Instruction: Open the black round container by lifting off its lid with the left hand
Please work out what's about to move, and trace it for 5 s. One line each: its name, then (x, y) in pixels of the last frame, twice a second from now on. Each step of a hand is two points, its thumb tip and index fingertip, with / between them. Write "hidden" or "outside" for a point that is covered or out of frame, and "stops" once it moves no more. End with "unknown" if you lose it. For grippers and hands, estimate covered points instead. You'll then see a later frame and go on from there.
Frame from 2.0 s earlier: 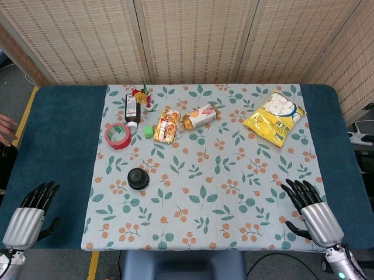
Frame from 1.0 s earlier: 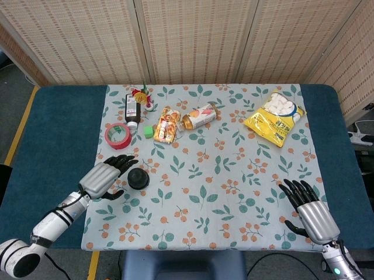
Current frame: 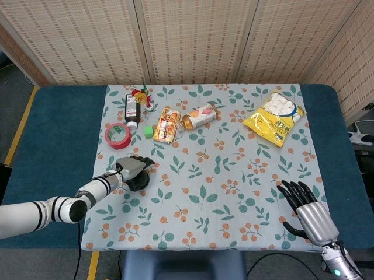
black round container lid: (138, 178) (138, 178) (137, 179) (136, 180) (131, 181) (118, 155) (136, 187) (137, 154) (117, 155) (150, 177) (134, 184)
black round container base with dice: (138, 179) (138, 179) (137, 181) (137, 182) (133, 183) (121, 157) (138, 188) (140, 156) (119, 156) (152, 178) (135, 186)
left robot hand: (134, 189)/(154, 163) (134, 192)/(153, 167) (130, 191)/(146, 169) (129, 192)/(146, 170) (123, 195)/(141, 171) (116, 170)/(126, 145) (131, 200)/(145, 176) (136, 170)/(146, 143) (116, 169)/(123, 144) (144, 189)/(160, 166) (126, 199)/(143, 173)
right robot hand: (284, 223)/(278, 187) (284, 223)/(278, 187) (284, 224)/(278, 187) (284, 225)/(277, 187) (282, 228)/(275, 191) (283, 228)/(276, 191) (280, 230)/(273, 194) stops

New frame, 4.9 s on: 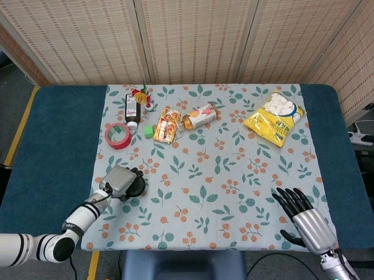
black round container lid: (134, 184) (134, 184) (134, 184) (134, 184) (134, 184) (133, 184) (137, 182) (121, 176) (111, 176) stops
left robot hand: (126, 199)/(142, 173) (127, 199)/(147, 172) (126, 199)/(146, 172) (129, 199)/(149, 170) (126, 198)/(147, 168) (123, 196)/(140, 171) (124, 194)/(141, 169) (112, 187)/(124, 162) (103, 186)/(113, 163) (102, 185)/(114, 155) (82, 210)/(88, 177)

